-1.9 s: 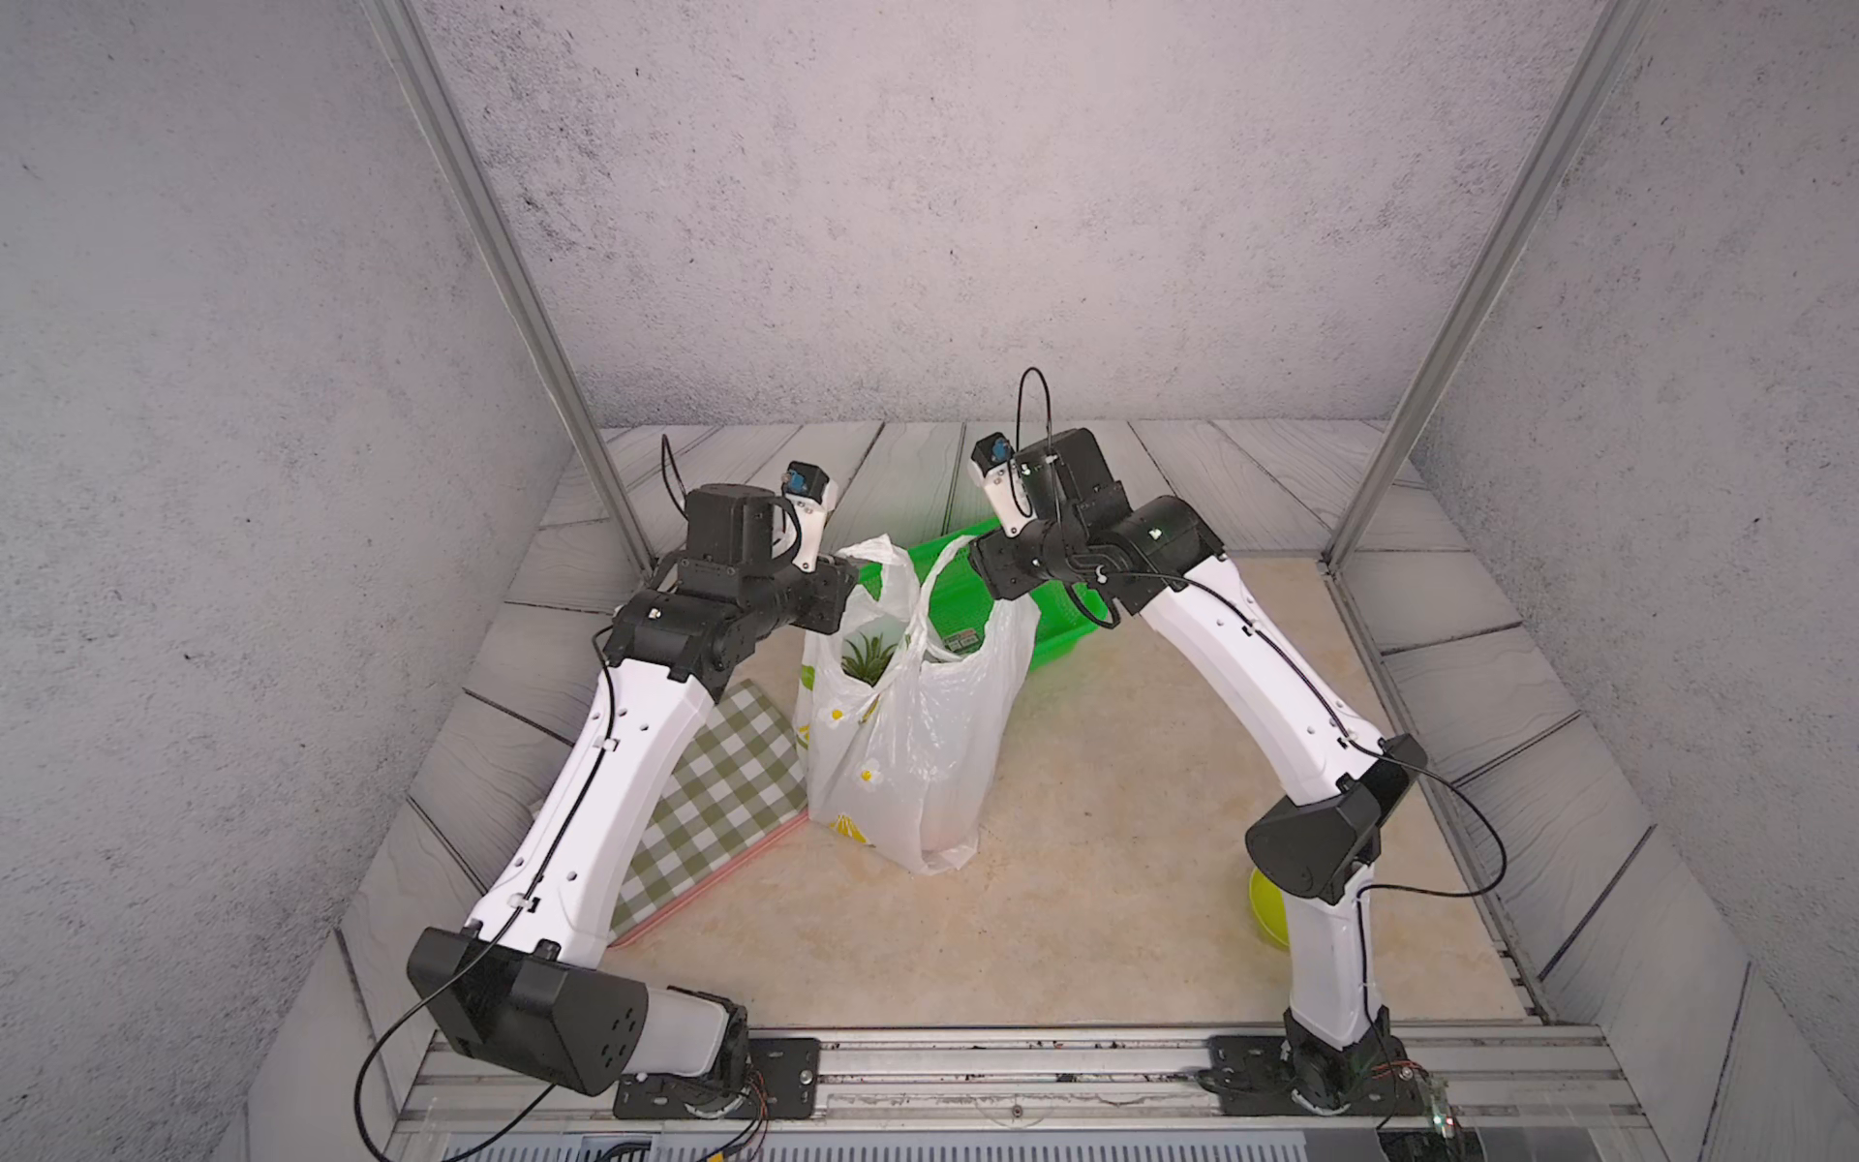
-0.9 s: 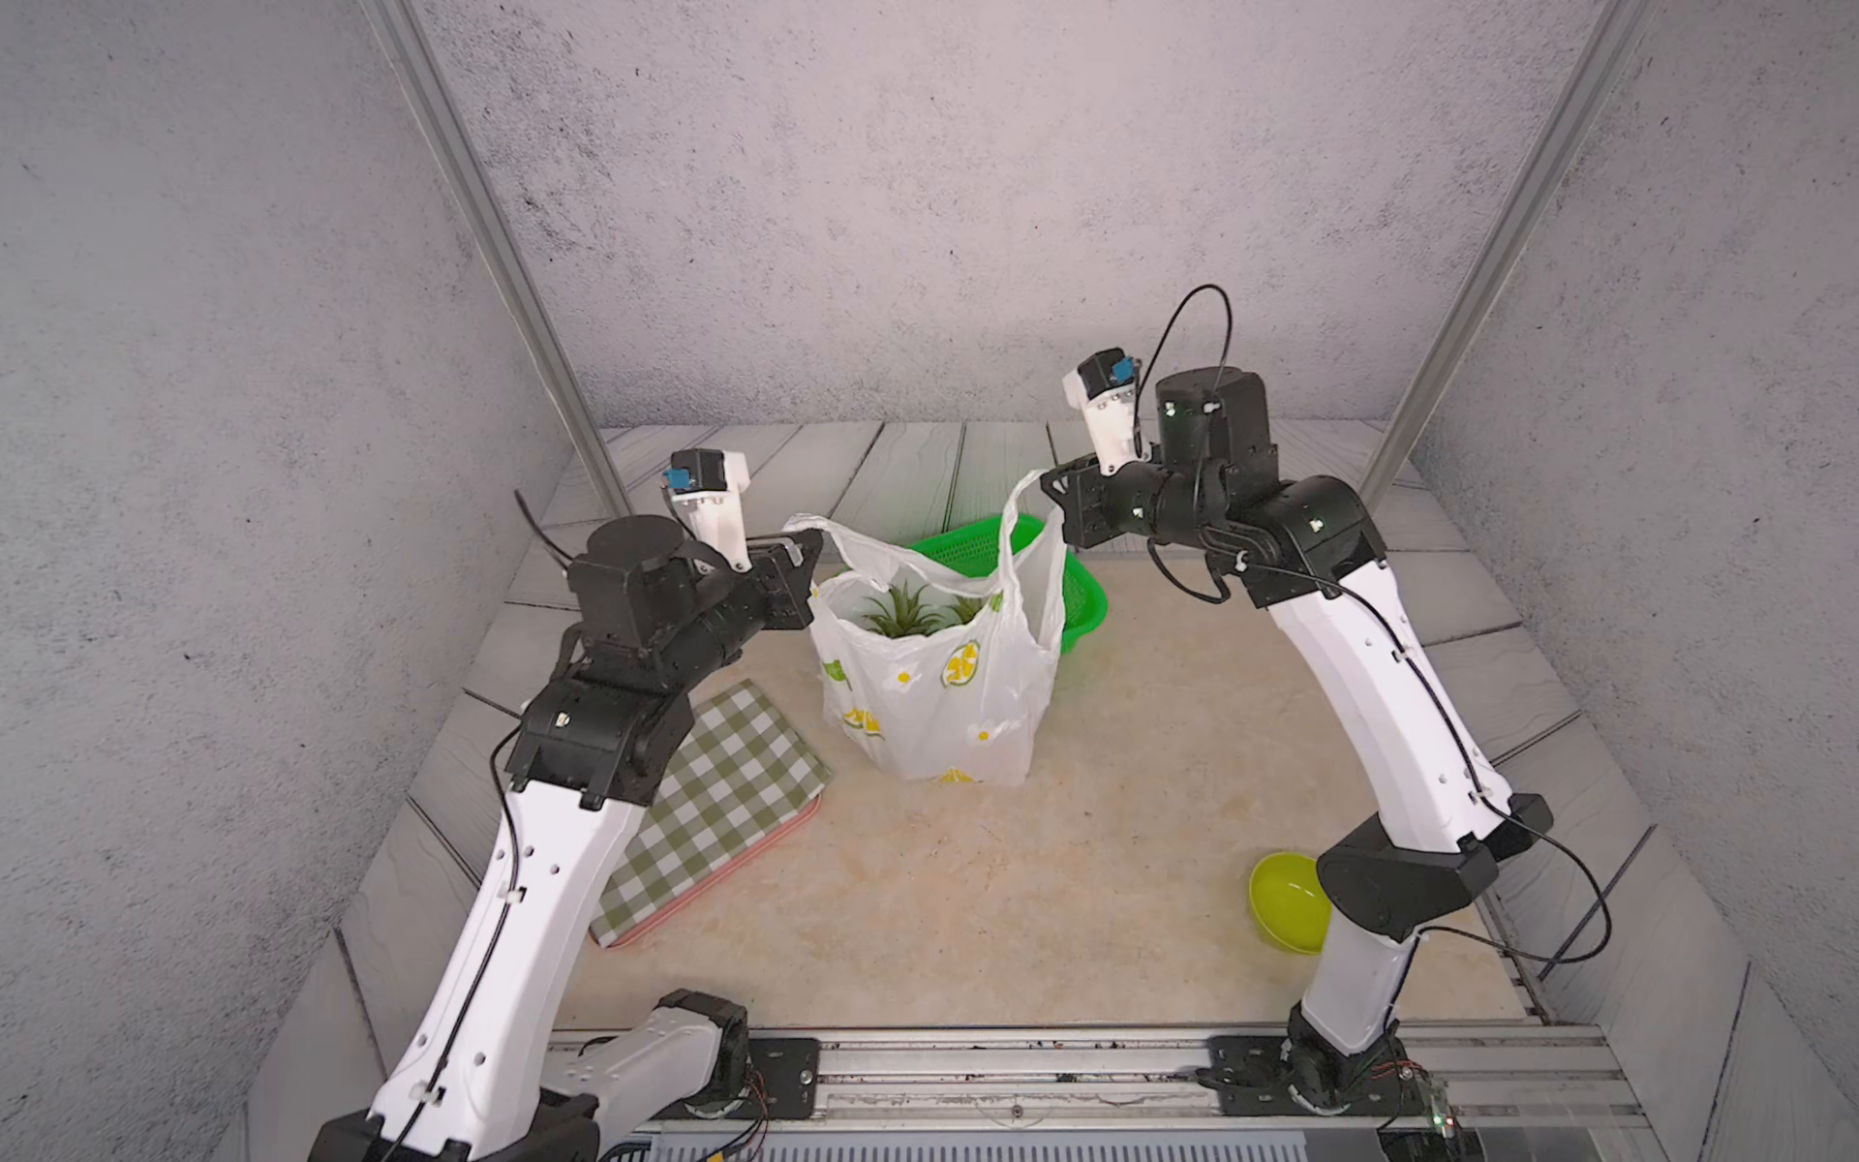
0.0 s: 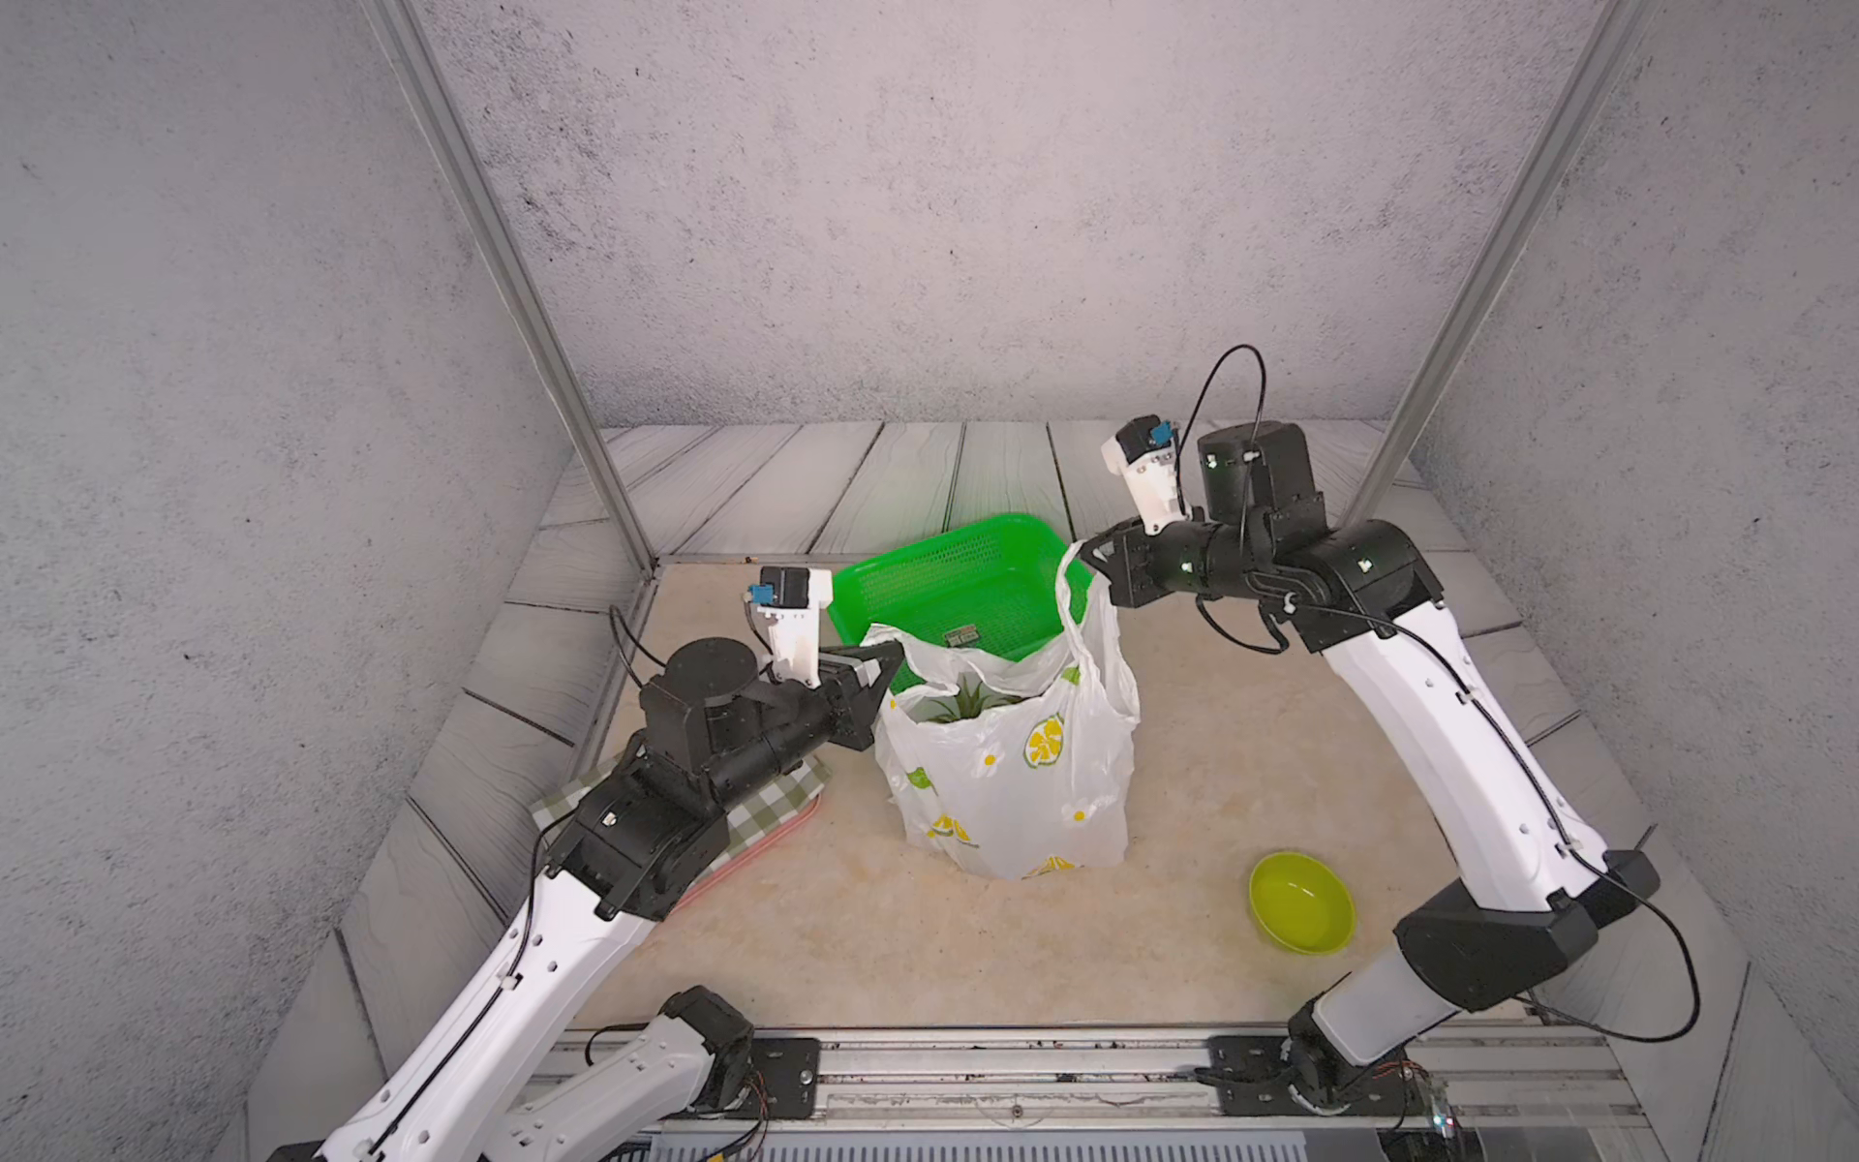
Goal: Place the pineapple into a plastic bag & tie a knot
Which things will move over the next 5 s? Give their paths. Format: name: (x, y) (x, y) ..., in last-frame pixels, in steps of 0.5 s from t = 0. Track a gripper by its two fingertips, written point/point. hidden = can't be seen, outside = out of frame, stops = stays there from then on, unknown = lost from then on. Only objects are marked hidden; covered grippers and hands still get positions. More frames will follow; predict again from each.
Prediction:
white plastic bag with lemon print: (1008, 744) (970, 763) (949, 776) (947, 781) (944, 777) (944, 774) (944, 773) (944, 771) (946, 764) (939, 749) (931, 757)
robot's left gripper: (899, 648)/(900, 648) (911, 656)/(912, 656) (841, 663)/(843, 662) (764, 689)/(830, 679) (742, 693)/(805, 671) (746, 712)/(786, 686) (752, 718)/(790, 692) (755, 721)/(797, 694) (768, 675)/(813, 660) (824, 605)/(856, 614) (899, 621)/(915, 635)
robot's right gripper: (1081, 552)/(1082, 551) (1078, 579)/(1118, 543) (905, 708)/(933, 664) (843, 742)/(866, 704) (842, 721)/(874, 675) (815, 609)/(855, 576) (794, 653)/(833, 628) (802, 641)/(816, 632) (816, 633)/(818, 632) (845, 608)/(847, 607) (865, 607)/(866, 607)

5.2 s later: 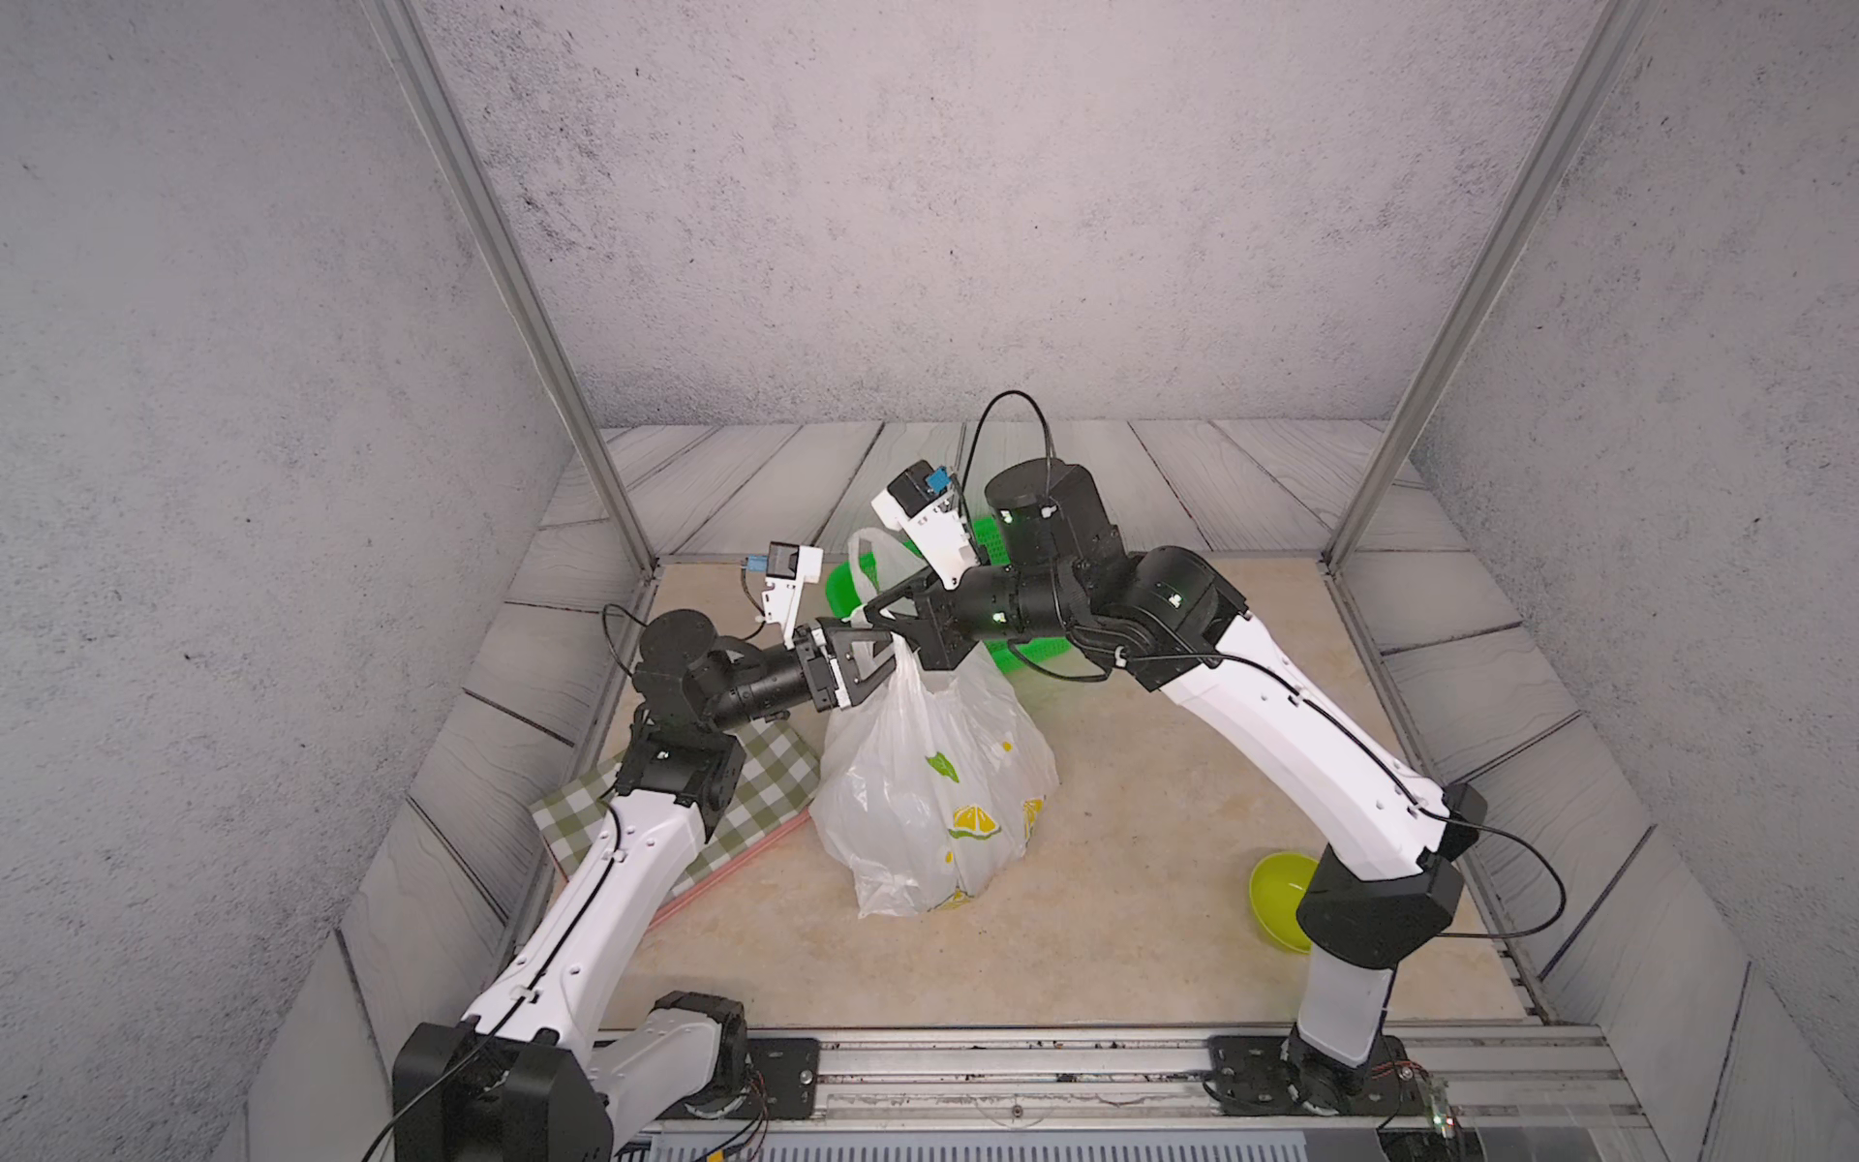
white plastic bag with lemon print: (929, 764) (930, 761) (931, 762) (927, 782) (924, 800) (922, 804) (937, 794) (967, 780) stops
robot's left gripper: (900, 628)/(918, 638) (904, 637)/(920, 650) (926, 643)/(944, 657) (922, 659)/(922, 659) (904, 705)/(904, 705) (869, 718)/(869, 718) (854, 717)/(854, 717) (870, 661)/(870, 661) (909, 668)/(910, 668) stops
robot's right gripper: (869, 610)/(870, 609) (904, 613)/(905, 612) (896, 605)/(897, 605) (890, 591)/(925, 571) (874, 569)/(931, 533) (847, 655)/(892, 619) (922, 688)/(923, 688) (1041, 690)/(1042, 689) (1042, 719)/(1094, 698) (1009, 594)/(1078, 567) (954, 590)/(1018, 556)

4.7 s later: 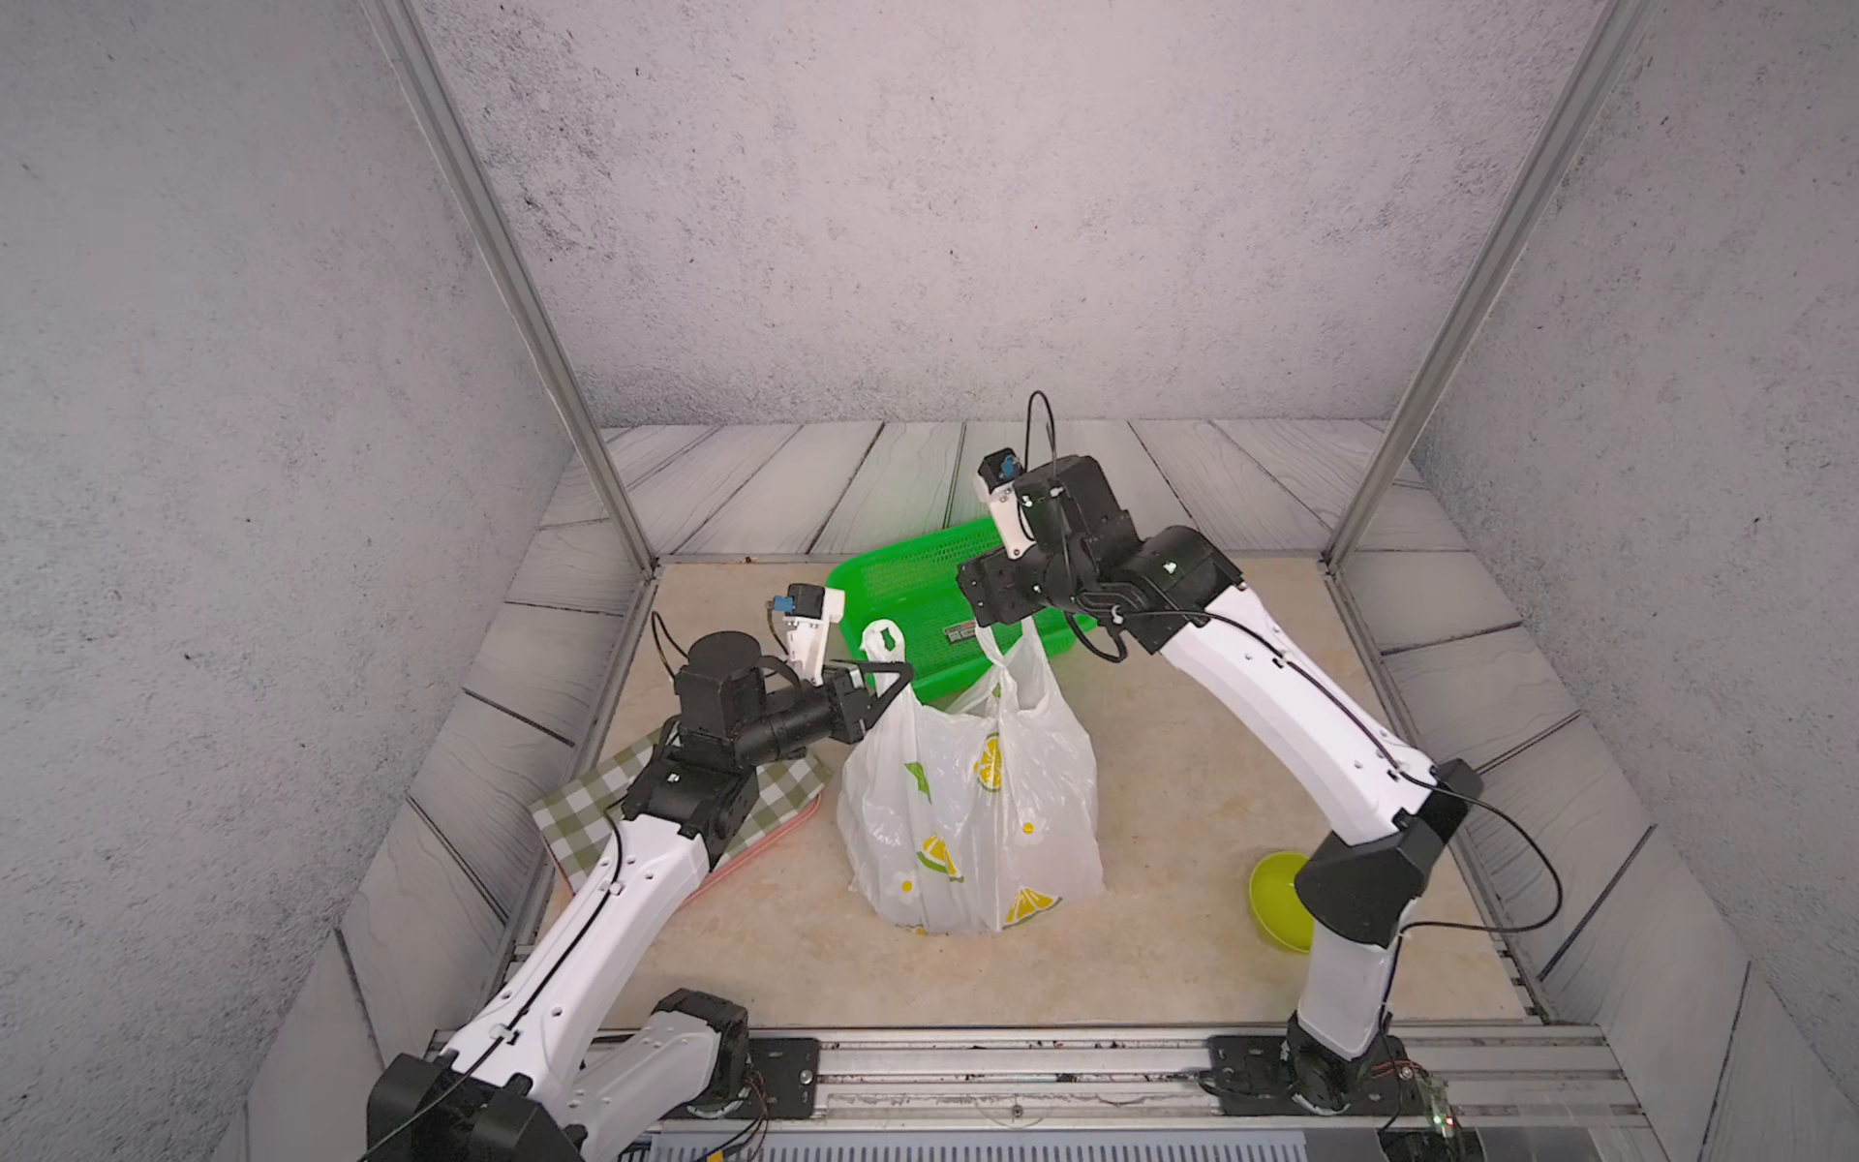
robot's right gripper: (962, 579)/(1028, 549) (971, 596)/(1029, 564) (997, 599)/(1001, 597) (979, 623)/(980, 622) (942, 664)/(968, 640) (946, 637)/(993, 604) (911, 613)/(974, 567) (925, 603)/(991, 556) (956, 589)/(1017, 545) (999, 588)/(1016, 577) (994, 608)/(995, 607)

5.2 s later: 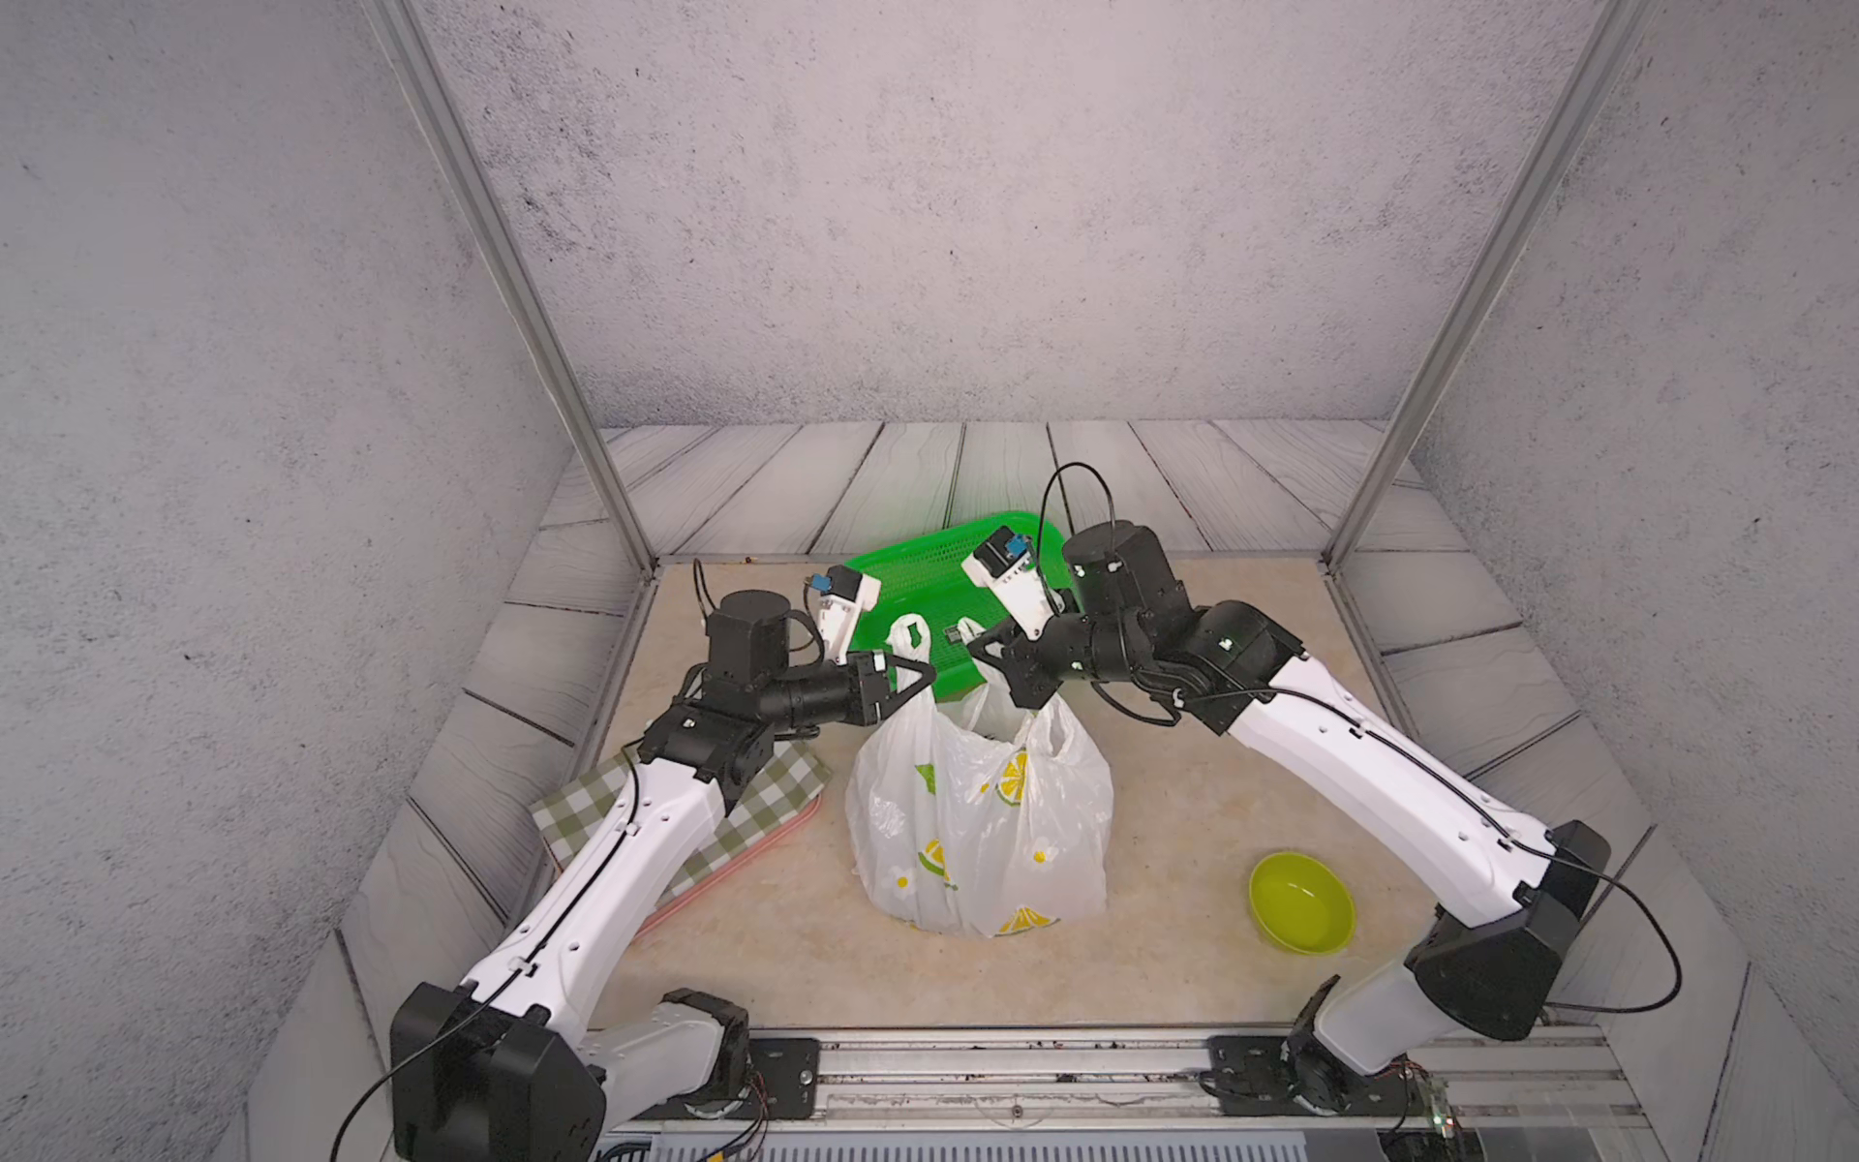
robot's left gripper: (934, 673)/(935, 673) (958, 692)/(958, 692) (986, 714)/(987, 714) (997, 713)/(1003, 718) (994, 722)/(1005, 732) (1005, 711)/(1015, 720) (1013, 715)/(1022, 722) (1011, 718)/(1020, 723) (1019, 704)/(1023, 707) stops
robot's right gripper: (969, 650)/(970, 649) (940, 688)/(941, 687) (974, 674)/(975, 674) (975, 685)/(976, 684) (974, 686)/(975, 686) (964, 677)/(965, 676) (957, 678)/(957, 677) (953, 678)/(953, 678) (959, 664)/(959, 663) (968, 666)/(977, 662) (1022, 629)/(1050, 617)

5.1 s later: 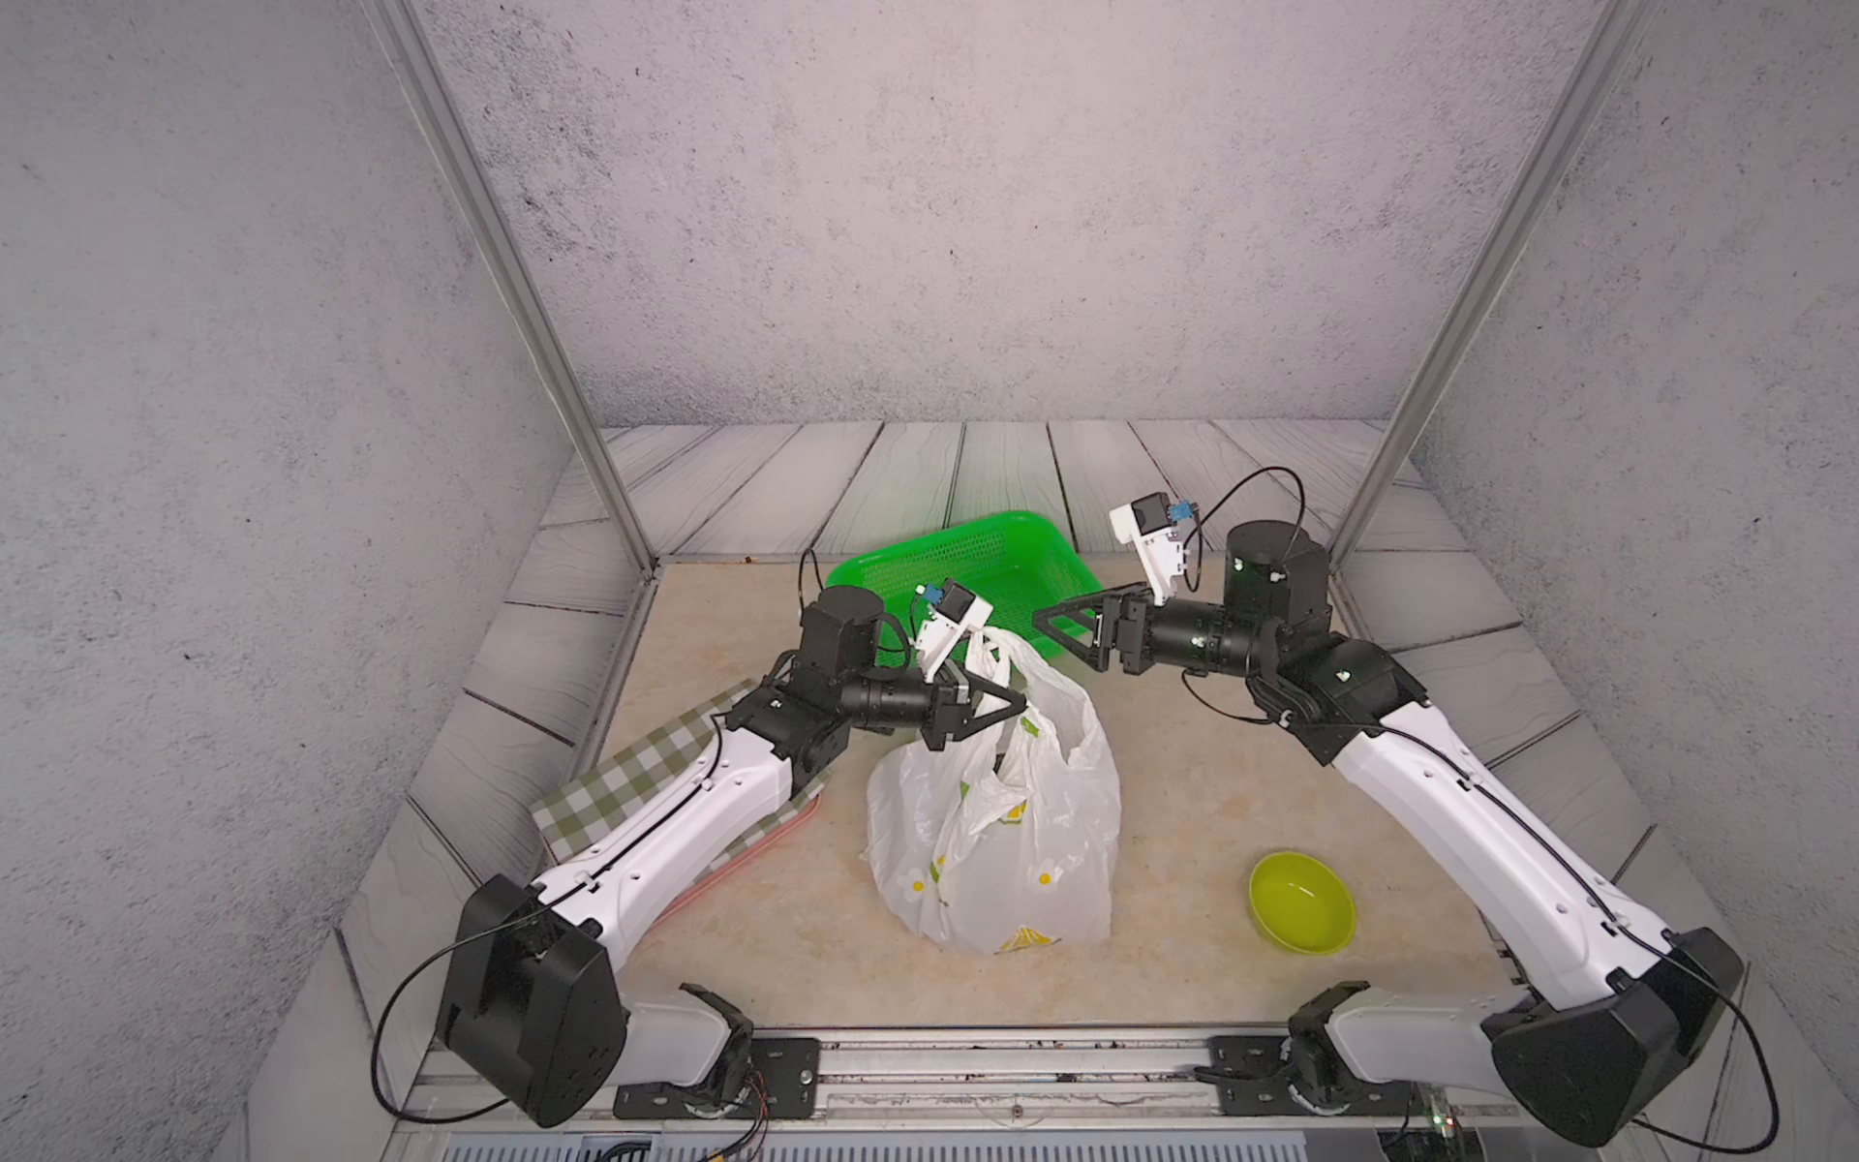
robot's right gripper: (1034, 618)/(1062, 609) (1005, 619)/(1028, 620) (998, 637)/(1015, 638) (997, 655)/(1003, 654) (1023, 649)/(1024, 649) (1034, 637)/(1034, 637) (1041, 634)/(1042, 634) (1061, 676)/(1062, 676) (1057, 744)/(1057, 744) (1033, 759)/(1034, 759) (1043, 690)/(1081, 669)

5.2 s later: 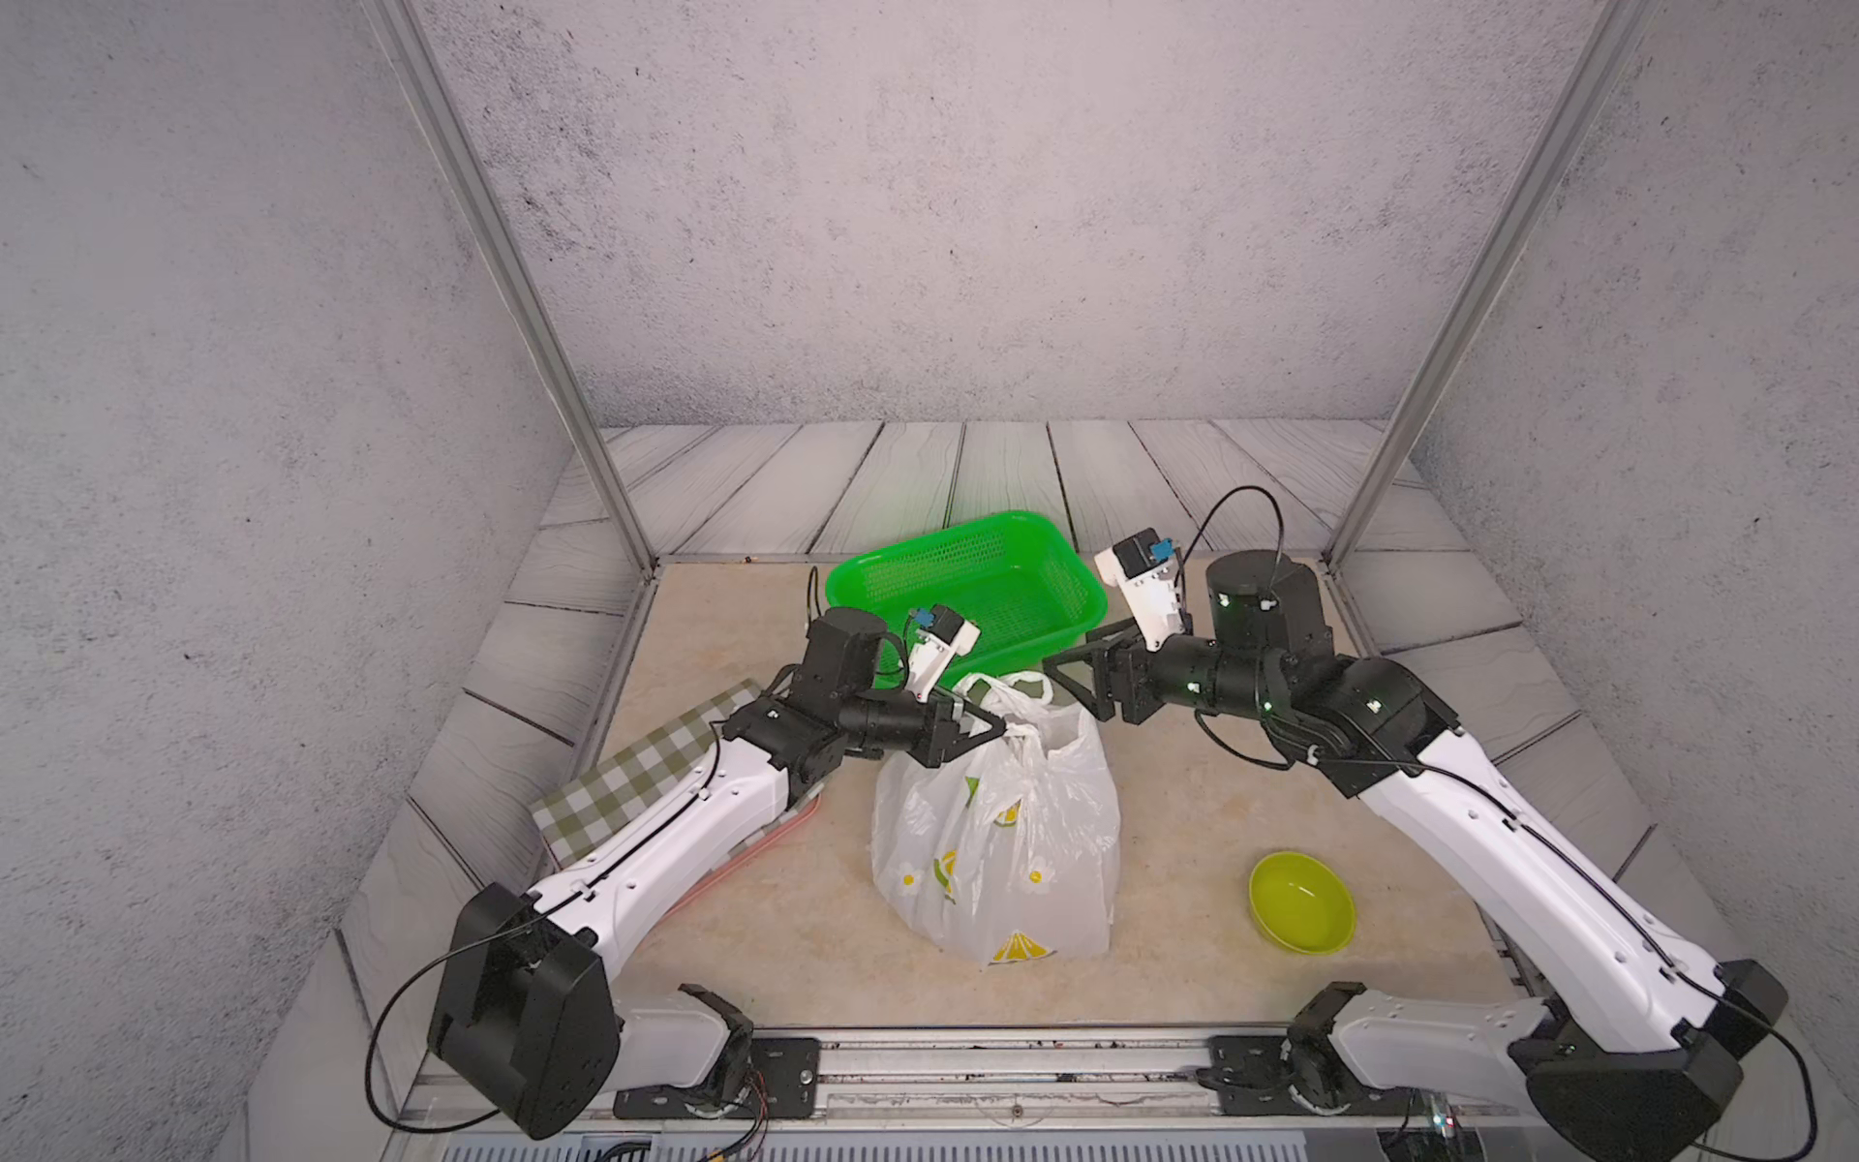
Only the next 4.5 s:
robot's left gripper: (1003, 727)/(1004, 728) (1004, 729)/(1004, 729) (1005, 731)/(1006, 731) (1006, 733)/(1007, 734) (1006, 731)/(1009, 733) (1019, 736)/(1019, 736) (1006, 738)/(1007, 739) (985, 740)/(986, 740) (978, 740)/(982, 742) (939, 751)/(966, 760)
robot's right gripper: (1045, 665)/(1086, 641) (1019, 691)/(1052, 671) (1015, 678)/(1035, 666) (1022, 668)/(1023, 668) (1035, 666)/(1035, 665) (1066, 738)/(1067, 738) (1033, 767)/(1034, 767) (979, 755)/(979, 755) stops

